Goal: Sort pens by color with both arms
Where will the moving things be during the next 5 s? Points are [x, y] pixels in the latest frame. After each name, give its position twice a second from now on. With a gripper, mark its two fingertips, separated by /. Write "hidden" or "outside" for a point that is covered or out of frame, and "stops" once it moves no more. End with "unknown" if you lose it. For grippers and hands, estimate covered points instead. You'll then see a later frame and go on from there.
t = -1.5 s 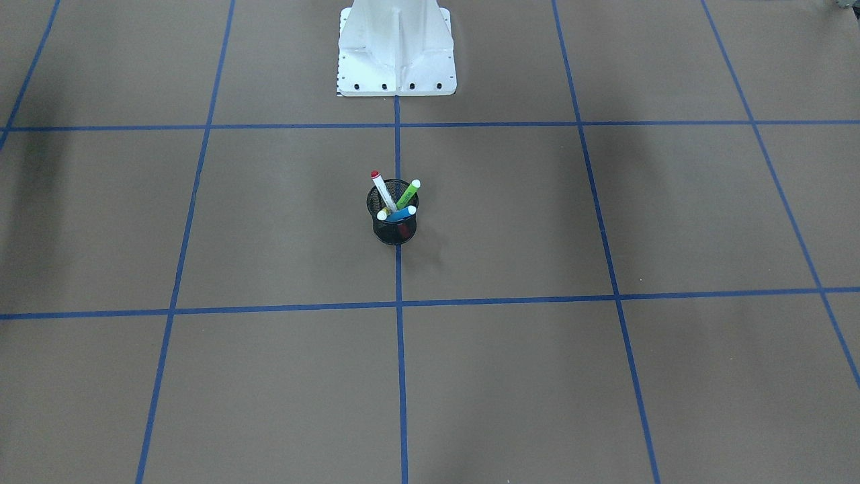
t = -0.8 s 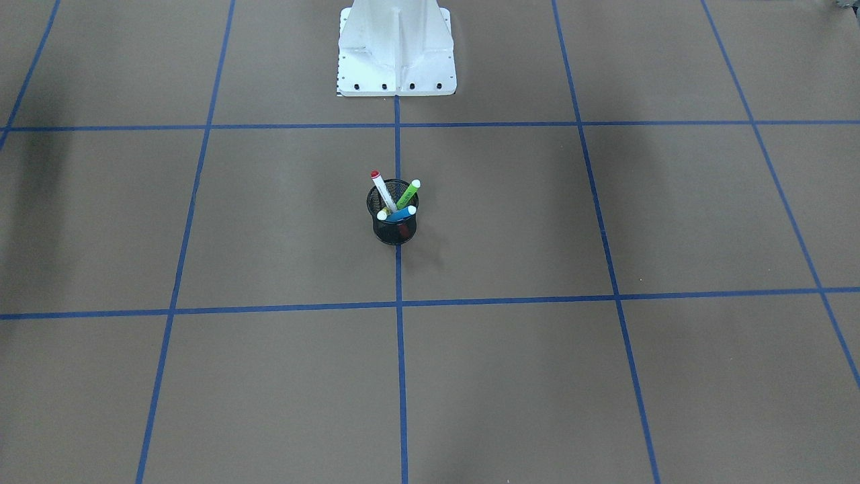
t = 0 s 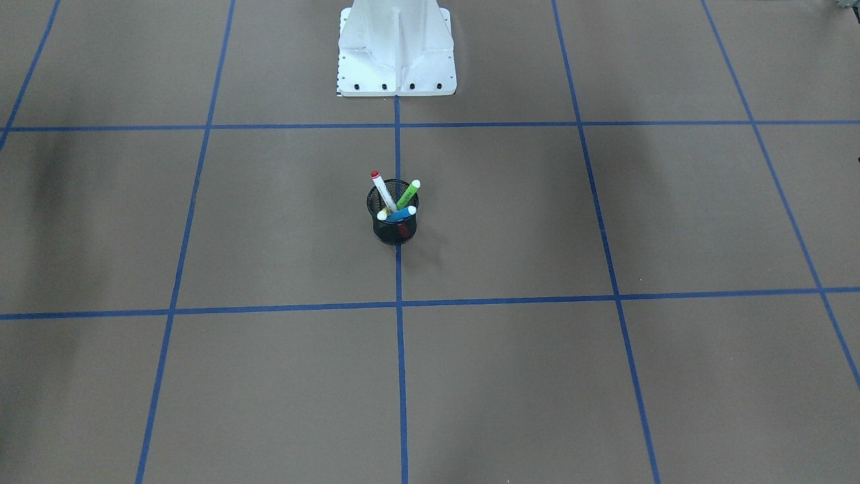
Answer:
robot's left gripper: outside outside/[857, 164] [846, 193]/[793, 177] [729, 213]/[678, 201] [611, 222]/[560, 211] [519, 217]/[469, 206] [457, 217]/[418, 202] [434, 222]/[400, 208] [411, 221]/[376, 209] [419, 229]/[391, 218] [425, 224]/[400, 213]
robot's right gripper: outside outside [43, 227]/outside [87, 227]/[26, 238] [104, 229]/[42, 240] stops

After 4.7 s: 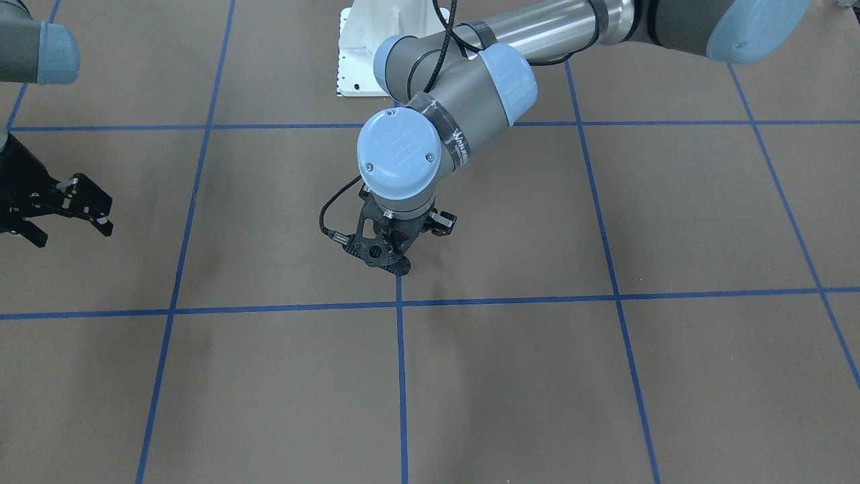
blue pen: hidden hidden hidden hidden hidden [394, 201] [399, 177] [394, 184] [381, 213] [356, 255] [312, 323]
robot's left gripper: [425, 227]/[398, 215] [422, 219]/[398, 208] [422, 216]/[400, 205] [417, 214]/[406, 208] [409, 207]/[401, 202] [414, 189]/[406, 184] [426, 154]/[417, 149] [432, 134]/[421, 129] [419, 166]/[408, 165] [364, 216]/[353, 218] [313, 289]/[302, 292]

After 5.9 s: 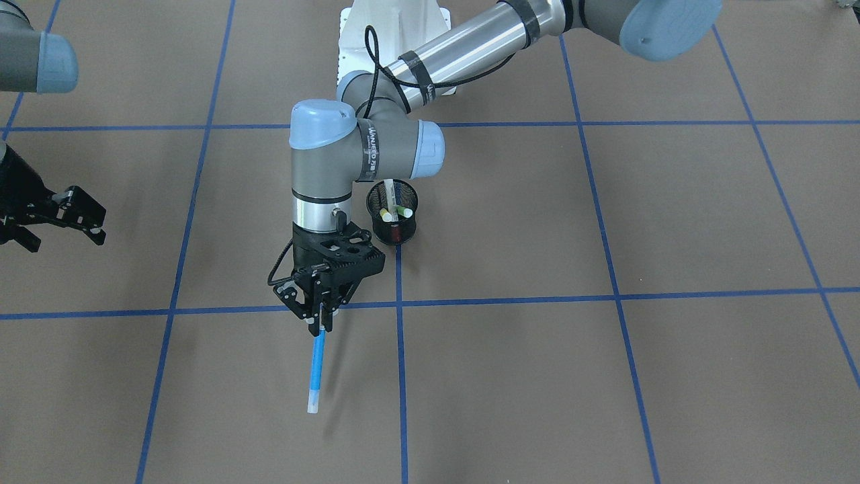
blue pen: [317, 370] [310, 369] [304, 368] stops
robot's left gripper: [326, 330]/[317, 333] [333, 328]/[320, 332] [329, 315]/[296, 323] [319, 292]/[265, 298] [347, 237]/[285, 241] [434, 202]/[376, 200] [524, 192]/[467, 187] [598, 207]/[540, 196] [626, 214]/[570, 200] stops
robot's right gripper: [101, 241]/[40, 248] [101, 242]/[40, 248] [101, 242]/[40, 248] [102, 242]/[41, 249] [102, 242]/[41, 249] [111, 240]/[51, 246] [192, 225]/[137, 227] [300, 180]/[245, 175] [367, 159]/[314, 152] [398, 164]/[348, 161] [398, 176]/[369, 176]

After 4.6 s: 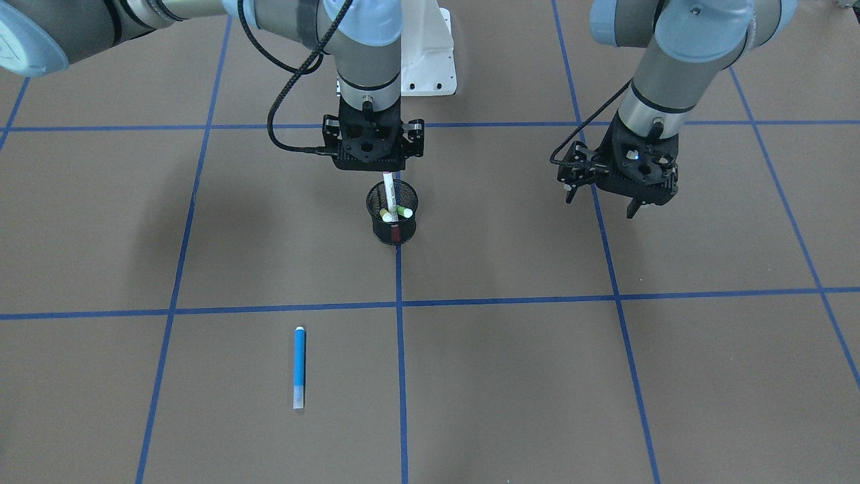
white marker with red cap: [391, 203] [391, 203] [391, 203] [391, 203] [391, 203] [391, 203] [391, 203] [392, 194] [393, 184] [388, 188] [379, 202]
robot's right gripper: [402, 167]/[353, 165] [397, 177]/[369, 178] [394, 180]/[367, 182] [395, 178]/[368, 181] [395, 183]/[371, 186] [394, 180]/[377, 182] [394, 179]/[379, 181] [394, 176]/[384, 178] [393, 157]/[383, 159] [390, 137]/[380, 139] [379, 155]/[368, 157]

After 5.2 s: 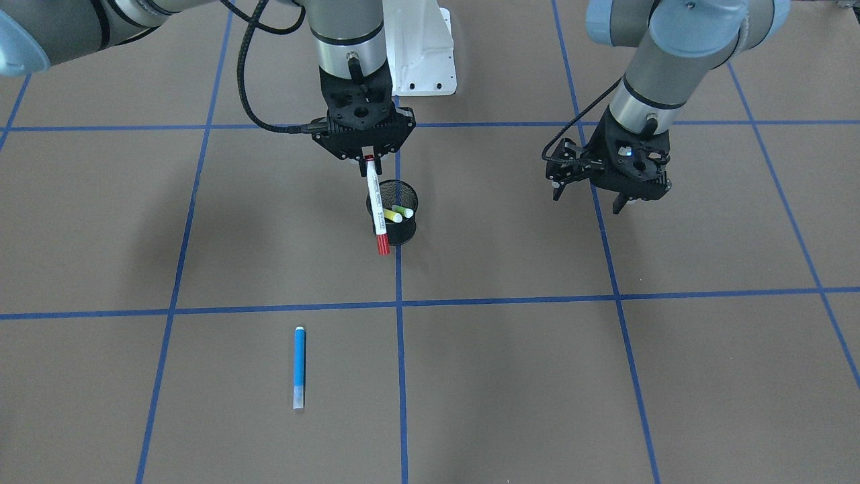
white marker with red cap: [376, 206] [371, 278] [366, 333] [359, 350] [352, 368] stops
robot's left gripper: [613, 210]/[558, 198] [612, 212]/[557, 199] [612, 212]/[557, 200] [610, 212]/[556, 200] [609, 213]/[554, 200] [608, 213]/[554, 200] [609, 214]/[554, 201] [609, 214]/[554, 202] [604, 212]/[549, 202] [552, 203]/[499, 201] [506, 188]/[455, 195]
robot's right gripper: [377, 172]/[366, 173] [379, 245]/[368, 246] [367, 315]/[356, 316] [359, 348]/[348, 348] [354, 349]/[344, 349] [353, 342]/[343, 343] [353, 339]/[342, 340] [363, 336]/[334, 339] [367, 339]/[313, 343] [333, 344]/[274, 348] [301, 340]/[241, 344]

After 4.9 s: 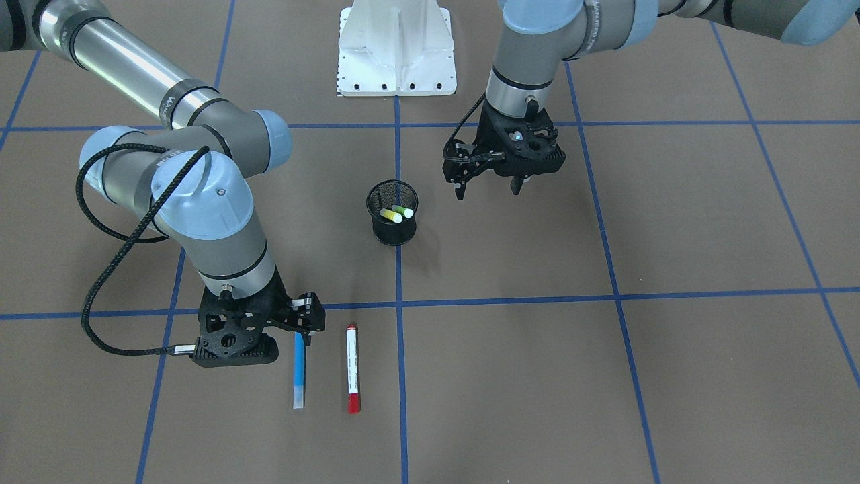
robot's left gripper: [513, 193]/[462, 197] [481, 180]/[431, 193] [465, 189]/[416, 203] [447, 206]/[401, 214] [434, 210]/[404, 214] [430, 212]/[408, 215] [428, 214]/[406, 217] [424, 215]/[403, 218] [423, 216]/[402, 214] [440, 228]/[417, 218] [432, 216]/[411, 201]
robot's right gripper: [306, 340]/[246, 344] [294, 338]/[233, 342] stops

